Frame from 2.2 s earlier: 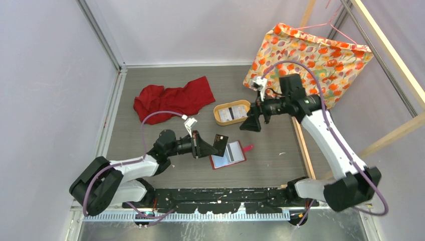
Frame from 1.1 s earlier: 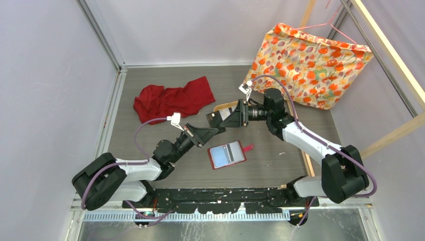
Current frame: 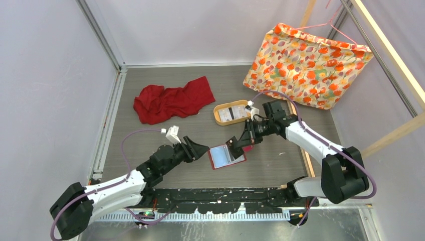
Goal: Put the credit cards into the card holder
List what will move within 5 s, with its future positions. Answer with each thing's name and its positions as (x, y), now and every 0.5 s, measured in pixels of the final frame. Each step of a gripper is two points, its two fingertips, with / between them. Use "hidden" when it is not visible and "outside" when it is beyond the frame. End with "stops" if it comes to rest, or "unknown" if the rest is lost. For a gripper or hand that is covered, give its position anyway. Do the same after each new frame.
robot's left gripper: (203, 148)/(208, 147) (212, 153)/(214, 152) (220, 154)/(220, 154) stops
robot's right gripper: (237, 146)/(237, 146) (237, 151)/(237, 151) (236, 150)/(236, 150) (234, 150)/(234, 150) (237, 137)/(237, 137) (243, 144)/(243, 144) (243, 148)/(243, 148) (233, 147)/(233, 147) stops

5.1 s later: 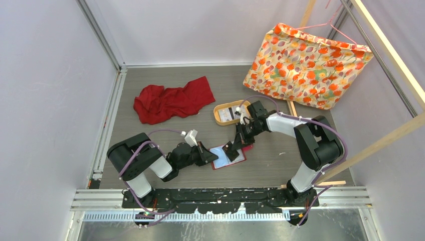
black credit card: (230, 151) (229, 151) (227, 152) (226, 152) (226, 152) (226, 153) (225, 154) (223, 154) stops
robot's left gripper: (218, 156)/(218, 156) (218, 156)/(218, 156) (218, 156)/(218, 156) (218, 156)/(218, 156) (218, 156)/(218, 156) (218, 156)/(219, 156) (216, 155)/(217, 154) (206, 160)/(208, 159) (206, 163)/(208, 163) (207, 163)/(208, 163) (206, 159)/(207, 159)
robot's right gripper: (233, 149)/(233, 149) (232, 149)/(232, 149) (230, 150)/(230, 150) (229, 150)/(229, 150) (229, 150)/(229, 150) (229, 152)/(229, 152) (227, 153)/(227, 153) (225, 153)/(225, 153) (223, 153)/(223, 153) (221, 153)/(222, 153) (220, 156)/(223, 154)

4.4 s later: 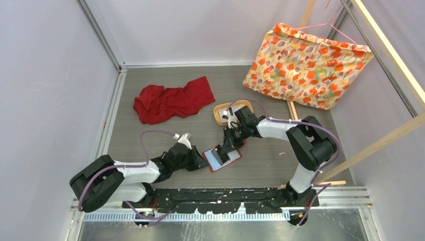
robot's left gripper: (207, 163)/(208, 163) (206, 160)/(207, 159) (205, 160)/(207, 159) (205, 160)/(206, 160) (205, 161)/(207, 160) (206, 160)/(208, 159) (206, 159)/(208, 159) (206, 159)/(210, 158) (205, 156)/(213, 153) stops
robot's right gripper: (222, 153)/(223, 153) (220, 156)/(223, 154) (220, 157)/(226, 153) (221, 160)/(227, 155) (219, 161)/(224, 157) (217, 161)/(221, 158) (216, 158)/(221, 155) (216, 159)/(220, 155) (224, 147)/(224, 147) (221, 153)/(221, 153) (221, 153)/(221, 153)

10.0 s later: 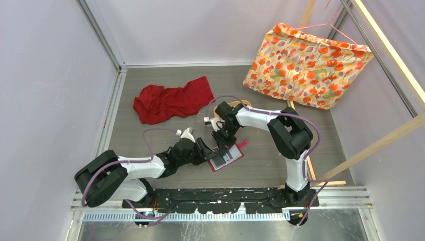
red card holder: (223, 155) (223, 155) (223, 155) (223, 155) (224, 155) (226, 155) (226, 154) (224, 153) (222, 152) (220, 151) (217, 148)

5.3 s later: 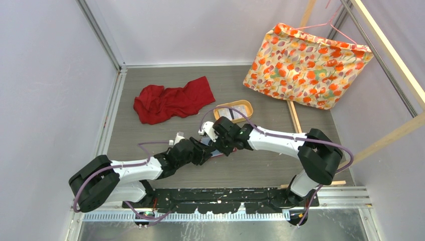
robot's left gripper: (212, 154)/(214, 148) (208, 152)/(215, 147) (213, 137)/(215, 137) (220, 142)/(222, 142) (214, 131)/(222, 132) (206, 102)/(217, 102) (206, 102)/(217, 100) (205, 106)/(215, 104) stops
robot's right gripper: (221, 151)/(224, 145) (225, 146)/(228, 142) (227, 146)/(231, 142) (234, 135)/(237, 132) (234, 128)/(237, 126) (230, 107)/(235, 104) (225, 109)/(232, 108) (224, 111)/(231, 111) (225, 113)/(231, 113) (223, 114)/(229, 114) (219, 114)/(225, 114)

